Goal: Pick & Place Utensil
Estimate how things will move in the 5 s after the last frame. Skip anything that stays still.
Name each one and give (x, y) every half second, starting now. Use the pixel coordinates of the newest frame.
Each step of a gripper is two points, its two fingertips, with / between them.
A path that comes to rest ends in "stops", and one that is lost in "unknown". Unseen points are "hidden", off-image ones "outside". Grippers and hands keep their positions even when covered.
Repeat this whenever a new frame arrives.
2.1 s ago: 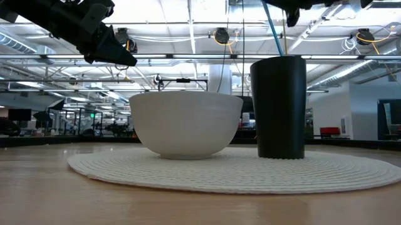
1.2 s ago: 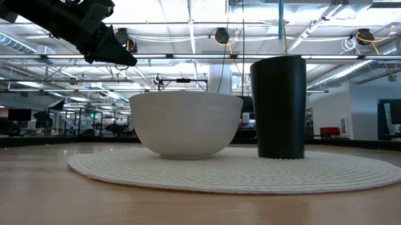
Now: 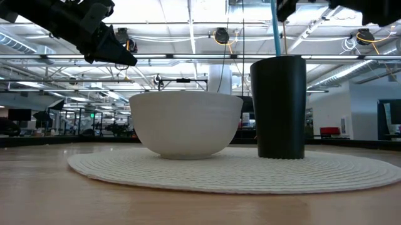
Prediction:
blue utensil: (276, 36) (278, 46) (278, 57) (275, 71) (273, 84) stops
robot's left gripper: (136, 62)/(137, 61) (136, 62)/(137, 61) (136, 62)/(137, 61) (136, 62)/(137, 61) (137, 61)/(137, 60) (137, 61)/(137, 60) (137, 60)/(138, 59) (138, 59)/(139, 57) (143, 47)/(144, 45) (158, 22)/(158, 20) (138, 23)/(137, 21)
robot's right gripper: outside (264, 1)/(264, 1) (264, 7)/(263, 9) (266, 4)/(260, 15) (259, 27)/(254, 40) (256, 47)/(257, 56) (260, 36)/(259, 45) (275, 6)/(266, 22) outside/(294, 12) (305, 29)/(296, 35) (312, 35)/(303, 41)

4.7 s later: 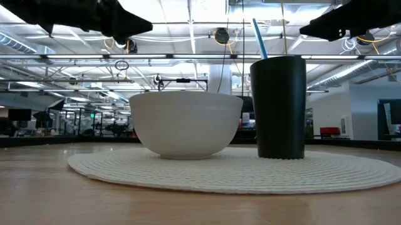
robot's left gripper: (153, 27)/(152, 25) (126, 27)/(125, 25) (111, 35)/(110, 33) (112, 48)/(111, 46) (108, 43)/(107, 42) (99, 45)/(98, 43) (100, 53)/(98, 52) (100, 51)/(99, 49) (98, 50)/(96, 48) (97, 56)/(96, 55) (98, 54)/(96, 52)
robot's right gripper: (309, 32)/(300, 38) (310, 39)/(301, 45) (305, 51)/(295, 59) (300, 74)/(293, 80) (313, 59)/(302, 68) (319, 55)/(307, 65) (317, 58)/(304, 68) (328, 46)/(310, 58) (317, 62)/(305, 72) (316, 74)/(305, 83) (317, 76)/(305, 85)

